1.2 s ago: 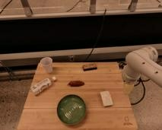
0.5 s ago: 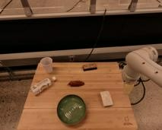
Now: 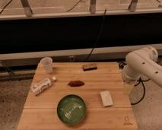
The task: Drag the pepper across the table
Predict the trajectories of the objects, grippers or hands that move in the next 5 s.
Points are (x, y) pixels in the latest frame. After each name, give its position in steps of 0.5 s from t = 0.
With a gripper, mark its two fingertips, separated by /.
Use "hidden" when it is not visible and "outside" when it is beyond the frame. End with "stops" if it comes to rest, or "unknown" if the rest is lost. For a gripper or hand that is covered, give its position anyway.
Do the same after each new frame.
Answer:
robot's right gripper: (125, 94)/(120, 75) (124, 93)/(119, 75) (115, 89)/(109, 72) (107, 87)/(100, 71) (101, 86)/(94, 70) (96, 86)/(88, 71) (91, 86)/(82, 72) (87, 87)/(78, 74) (85, 88)/(76, 75) (83, 88)/(74, 76) (83, 89)/(74, 77)

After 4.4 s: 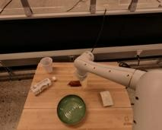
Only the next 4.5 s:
red pepper: (76, 83) (76, 83) (76, 83) (76, 83) (76, 83) (77, 84) (78, 85) (80, 86) (84, 87) (87, 87)
robot's right gripper: (83, 88)/(74, 76) (83, 89)/(74, 77) (82, 89)/(74, 77) (82, 89)/(74, 78) (81, 88)/(75, 78) (79, 85)/(76, 82) (80, 85)/(79, 85) (83, 87)/(83, 86) (88, 87)/(87, 86) (91, 87)/(91, 86)

